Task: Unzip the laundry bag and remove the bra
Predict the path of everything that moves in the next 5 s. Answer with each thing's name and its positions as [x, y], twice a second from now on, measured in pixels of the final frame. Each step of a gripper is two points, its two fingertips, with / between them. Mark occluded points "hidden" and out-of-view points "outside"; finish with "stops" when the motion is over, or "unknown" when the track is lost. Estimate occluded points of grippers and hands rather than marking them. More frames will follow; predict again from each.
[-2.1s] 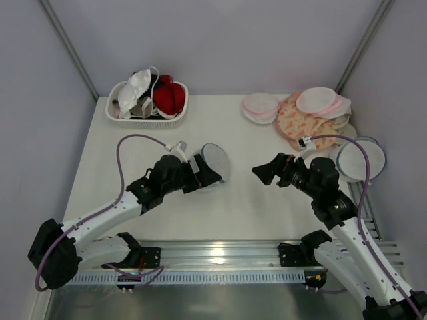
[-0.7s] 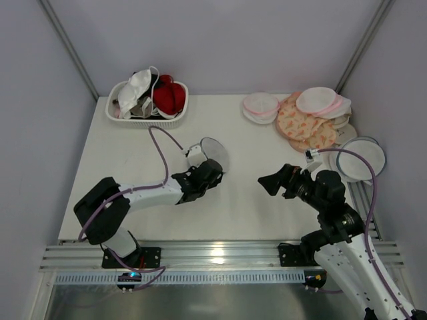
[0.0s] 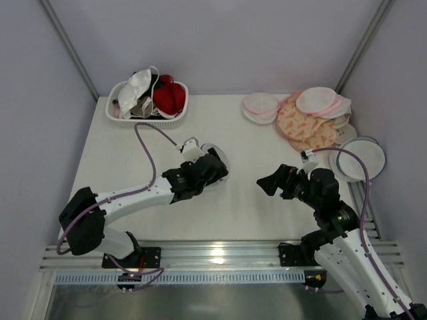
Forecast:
white mesh laundry bag: [208, 167] [209, 159] [223, 171] [235, 174] [230, 175] [230, 178] [243, 177] [260, 183] [248, 182] [249, 179] [247, 176]
robot's left gripper: [207, 174]/[224, 166] [206, 167]/[206, 167] [222, 168]/[222, 168] [229, 170]/[229, 169] [226, 168]/[226, 168] [226, 174]/[226, 174] [214, 163]/[222, 158] [205, 187]/[219, 180] [215, 191]/[227, 180] [231, 186]/[241, 174] [236, 186]/[244, 172]
robot's right gripper: [258, 181]/[275, 182] [258, 181]/[275, 182] [261, 181]/[278, 183] [252, 187]/[266, 187] [250, 181]/[255, 185] [249, 176]/[249, 176] [259, 168]/[259, 168] [262, 176]/[262, 177] [262, 171]/[262, 172] [260, 166]/[260, 167] [260, 163]/[260, 164]

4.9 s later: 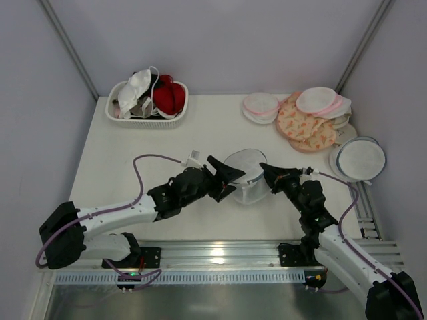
white mesh laundry bag: [248, 177] [246, 175] [233, 181] [218, 185] [210, 189] [209, 192] [208, 193] [207, 191] [207, 191] [207, 190] [204, 192]
robot's left gripper: [235, 187]/[243, 173] [237, 178]/[241, 173] [229, 171]/[229, 171] [216, 181]/[216, 181] [216, 182]/[216, 182] [216, 185]/[216, 185] [215, 186]/[215, 186] [214, 185]/[214, 185] [215, 184]/[215, 184] [214, 184]/[214, 184] [204, 186]/[205, 186]
robot's right gripper: [260, 164]/[260, 165] [259, 164]/[259, 165] [255, 161]/[255, 173] [241, 182]/[248, 184] [228, 201]/[236, 200] [220, 193]/[228, 192] [219, 197]/[225, 196] [225, 202]/[230, 202] [218, 199]/[223, 199] [221, 197]/[222, 197] [230, 198]/[230, 198]

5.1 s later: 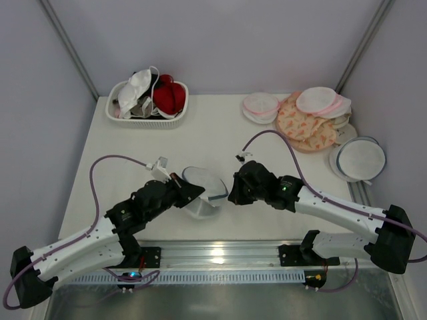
white mesh laundry bag: [204, 193] [211, 193] [223, 187] [230, 180] [226, 184] [224, 189] [223, 192] [219, 194] [216, 194] [222, 188] [234, 181]
robot's left gripper: [202, 188]/[203, 188] [213, 199]/[213, 199] [218, 194]/[218, 194] [214, 177]/[227, 178] [199, 178]/[217, 172] [205, 210]/[219, 197] [208, 196]/[216, 183] [215, 185]/[215, 184] [212, 187]/[212, 187] [218, 184]/[218, 183] [216, 163]/[233, 155]
robot's right gripper: [230, 198]/[230, 198] [239, 200]/[239, 200] [251, 188]/[251, 188] [258, 193]/[258, 193] [235, 201]/[235, 201] [219, 198]/[220, 198] [222, 198]/[222, 198] [227, 200]/[227, 200] [242, 199]/[242, 199] [249, 189]/[249, 189] [254, 188]/[254, 188]

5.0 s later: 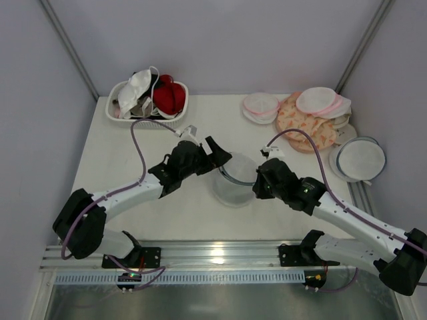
white mesh laundry bag: [236, 180] [234, 184] [236, 190] [240, 193] [240, 193] [235, 189] [230, 184] [228, 183] [228, 184] [228, 183] [231, 182]
robot's left gripper: [214, 163]/[231, 156] [206, 183]/[221, 172] [222, 187]/[237, 177] [240, 182]/[240, 182] [225, 178]/[225, 178] [208, 175]/[208, 175] [207, 175]/[208, 175] [198, 171]/[215, 165] [194, 189]/[209, 186] [203, 183]/[218, 183] [216, 180]/[216, 180]
robot's right gripper: [254, 188]/[254, 188] [233, 198]/[234, 198] [228, 198]/[228, 198] [230, 199]/[230, 199] [233, 197]/[233, 197] [244, 202]/[244, 202] [250, 193]/[250, 193] [253, 192]/[253, 192] [251, 198]/[264, 196] [247, 193]/[262, 192] [242, 181]/[255, 179]

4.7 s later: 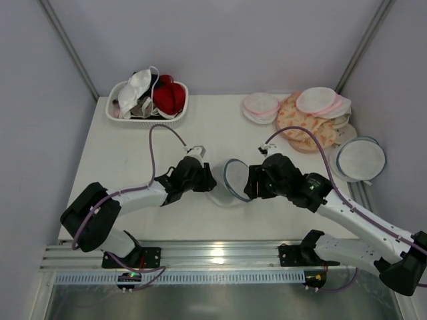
white mesh laundry bag: [230, 183] [232, 181] [236, 182] [244, 189] [246, 191] [246, 191] [244, 193] [243, 197] [257, 196] [265, 198] [268, 200]
black bra: hidden hidden [233, 181] [227, 185] [225, 186] [225, 186] [225, 184] [228, 181] [249, 178] [252, 149] [239, 116]
robot's left gripper: [210, 183]/[216, 183] [218, 178]/[218, 178] [216, 177]/[216, 177] [205, 189]/[205, 189] [205, 189]/[205, 189] [206, 189]/[206, 189] [206, 189]/[206, 189] [207, 187]/[207, 187] [198, 190]/[210, 189] [197, 190]/[209, 189] [192, 188]/[205, 187]
robot's right gripper: [245, 190]/[259, 188] [237, 176]/[251, 174] [252, 177]/[263, 176] [282, 175]/[300, 176] [233, 187]/[246, 185] [223, 190]/[233, 188] [224, 188]/[224, 188] [240, 183]/[240, 183] [270, 169]/[270, 169] [265, 148]/[265, 148] [262, 104]/[262, 104]

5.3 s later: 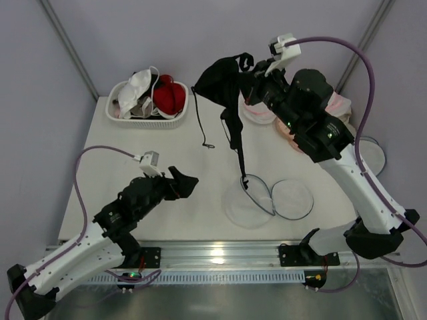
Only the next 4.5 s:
black bra: [223, 97] [195, 120] [176, 154] [171, 152] [165, 156] [153, 143] [139, 96] [136, 54] [136, 57] [140, 83]
robot's left gripper: [179, 180]/[197, 179] [174, 162]/[192, 169] [187, 155]/[207, 163] [197, 159]/[197, 159] [182, 151]/[182, 151] [160, 124]/[160, 124] [143, 69]/[143, 69] [141, 28]/[141, 28] [125, 16]/[125, 15] [134, 52]/[141, 46]
robot's right gripper: [236, 75]/[236, 75] [193, 101]/[193, 101] [175, 139]/[175, 139] [174, 136]/[174, 136] [189, 139]/[193, 138] [226, 150]/[247, 144] [242, 173]/[262, 168] [243, 177]/[264, 173] [241, 183]/[260, 177] [240, 188]/[260, 184]

